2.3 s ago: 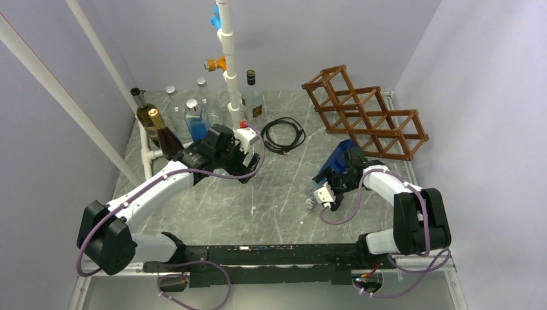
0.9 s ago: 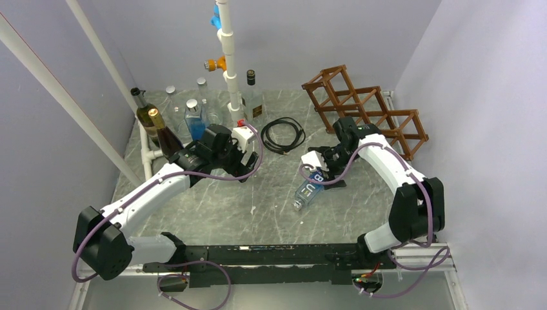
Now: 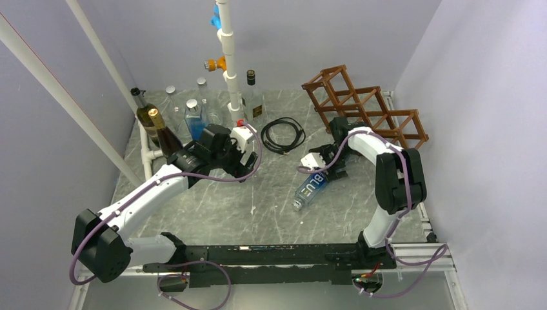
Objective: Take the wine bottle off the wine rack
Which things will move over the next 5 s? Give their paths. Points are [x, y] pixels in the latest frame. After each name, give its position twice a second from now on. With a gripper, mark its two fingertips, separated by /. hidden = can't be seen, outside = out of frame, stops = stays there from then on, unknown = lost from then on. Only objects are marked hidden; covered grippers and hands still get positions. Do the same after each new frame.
blue square glass bottle: [319, 178] [314, 178] [304, 181] [306, 174] [303, 169] stops
robot's left gripper: [235, 154]/[253, 170] [235, 153]/[253, 170] [233, 147]/[252, 163] [242, 156]/[258, 163] [254, 163]/[271, 163] [264, 159]/[281, 158] [275, 159]/[293, 153] [284, 157]/[301, 149] [284, 157]/[302, 149] [286, 156]/[300, 151] [278, 156]/[291, 159]
robot's right gripper: [331, 180]/[321, 163] [319, 184]/[312, 171] [309, 189]/[308, 175] [306, 182]/[309, 171] [304, 176]/[308, 168] [302, 175]/[306, 167] [302, 175]/[305, 167] [302, 174]/[305, 167] [302, 176]/[306, 167] [302, 178]/[305, 168] [303, 187]/[303, 169]

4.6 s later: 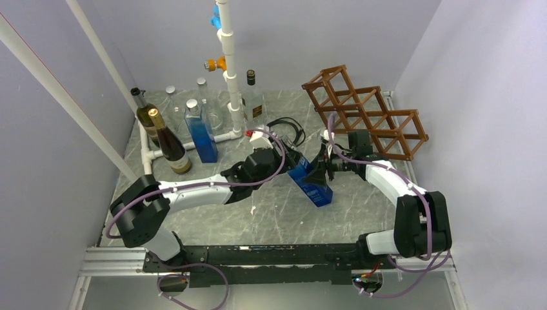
blue square glass bottle: [303, 170] [299, 171] [295, 172] [297, 172] [300, 172] [300, 174] [300, 177] [301, 177] [302, 177] [302, 177] [296, 180]
robot's left gripper: [286, 157]/[300, 153] [277, 153]/[290, 158] [293, 154]/[300, 167] [302, 157]/[306, 171] [306, 154]/[310, 169] [303, 136]/[310, 158] [302, 135]/[308, 158] [302, 141]/[307, 161] [301, 144]/[307, 164] [303, 148]/[306, 161] [301, 152]/[305, 164]
robot's right gripper: [302, 180]/[305, 169] [304, 189]/[302, 168] [304, 192]/[301, 171] [303, 194]/[299, 172] [300, 191]/[297, 176] [300, 194]/[297, 180] [301, 194]/[298, 180] [302, 195]/[299, 181] [302, 195]/[299, 181] [302, 195]/[299, 181] [303, 197]/[298, 176]

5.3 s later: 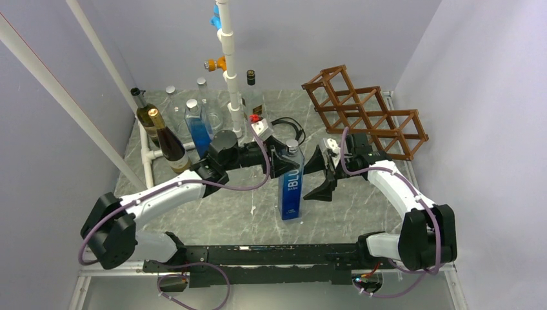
blue square glass bottle: [291, 182] [271, 169] [254, 162] [242, 156] [234, 149] [229, 141] [228, 136] [227, 134] stops
robot's left gripper: [293, 151]/[299, 164] [269, 138]/[278, 150] [250, 134]/[262, 145] [234, 128]/[248, 136] [225, 118]/[240, 125] [222, 114]/[238, 120] [219, 107]/[235, 112] [216, 106]/[232, 109] [216, 106]/[232, 110] [208, 91]/[231, 96] [204, 86]/[232, 92]

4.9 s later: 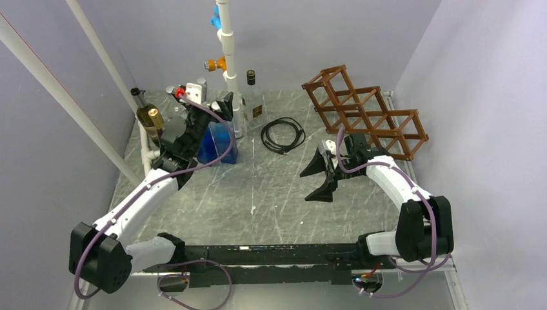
robot's left gripper: [203, 86]/[232, 92] [217, 82]/[242, 94] [233, 121]/[252, 137] [228, 137]/[247, 152] stops
robot's right gripper: [305, 198]/[300, 176] [307, 197]/[302, 174] [325, 176]/[333, 153] [349, 150]/[370, 139] [348, 154]/[366, 144] [350, 152]/[368, 144] [351, 152]/[369, 144] [351, 152]/[369, 144] [351, 151]/[368, 144] [352, 149]/[370, 143] [355, 145]/[374, 143]

